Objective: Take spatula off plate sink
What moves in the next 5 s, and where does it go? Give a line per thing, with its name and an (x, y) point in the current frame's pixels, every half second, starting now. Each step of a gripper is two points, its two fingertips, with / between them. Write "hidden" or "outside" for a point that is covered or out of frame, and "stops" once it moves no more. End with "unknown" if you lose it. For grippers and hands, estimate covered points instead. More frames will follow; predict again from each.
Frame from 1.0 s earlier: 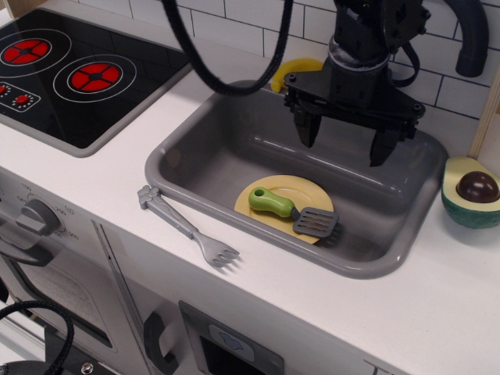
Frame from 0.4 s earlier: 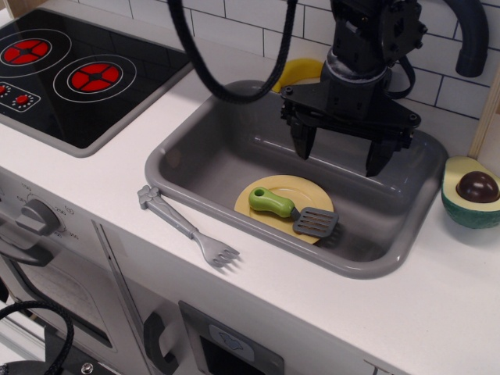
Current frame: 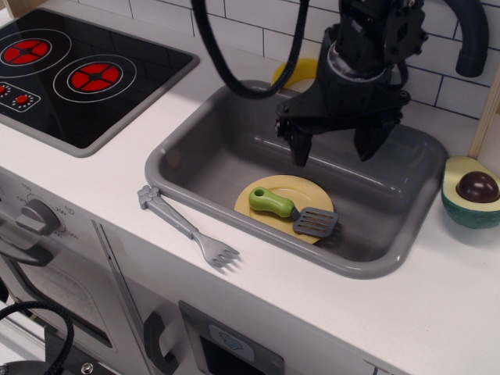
green-handled spatula: (294, 213) (294, 213) (294, 213) (294, 213) (294, 213) (296, 213) (305, 197) (347, 181) (363, 184) (360, 195) (360, 196)
black robot gripper: (301, 166)/(363, 160) (300, 184)/(346, 154) (286, 206)/(313, 169) (277, 224)/(303, 185) (273, 230)/(297, 195) (281, 219)/(290, 202) (289, 205)/(298, 187) (330, 189)/(344, 174) (348, 191)/(361, 176) (344, 189)/(370, 166) (342, 180)/(384, 148)

